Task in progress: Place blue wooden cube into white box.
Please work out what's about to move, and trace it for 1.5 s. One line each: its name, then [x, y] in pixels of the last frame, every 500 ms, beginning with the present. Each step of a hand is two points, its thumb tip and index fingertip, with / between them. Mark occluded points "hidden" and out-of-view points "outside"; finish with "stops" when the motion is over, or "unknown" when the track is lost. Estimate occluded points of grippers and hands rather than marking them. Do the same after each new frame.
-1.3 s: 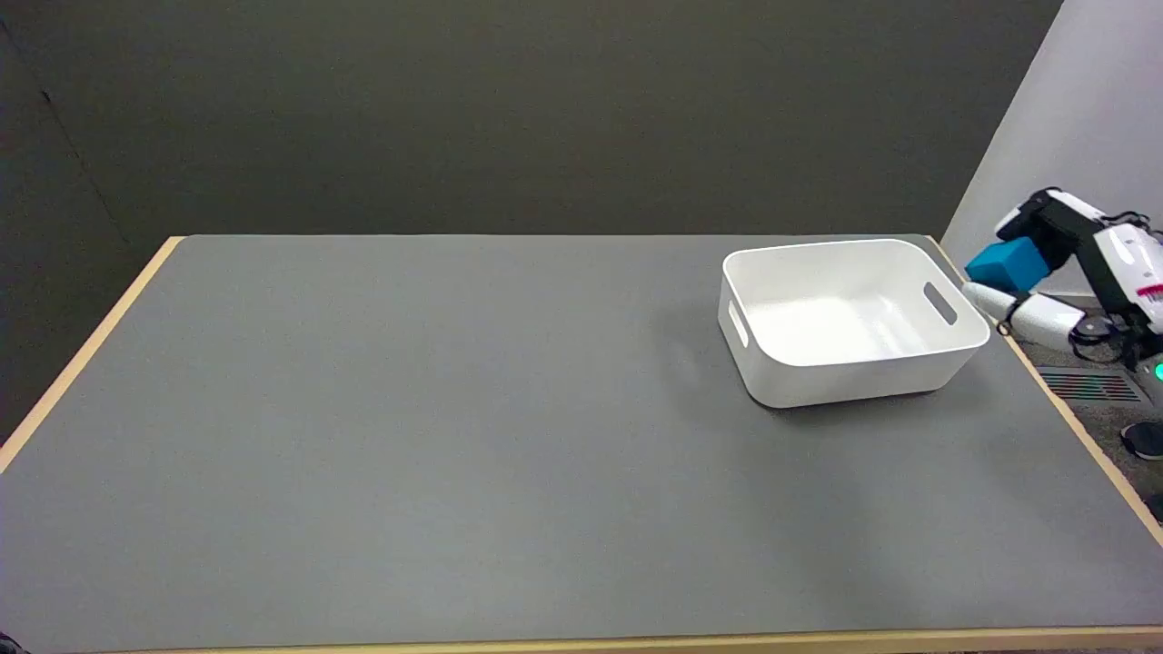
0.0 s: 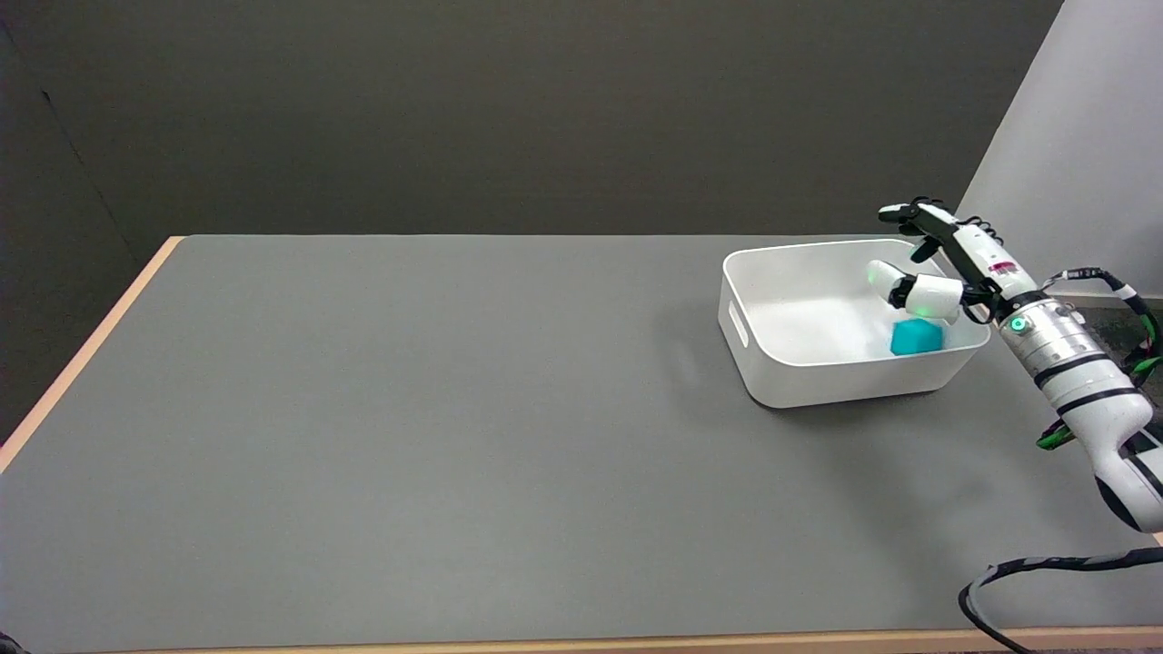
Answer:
robot hand: [870, 269]/[879, 214] [899, 225]/[905, 163] [967, 211]/[979, 147] [994, 242]/[939, 202]

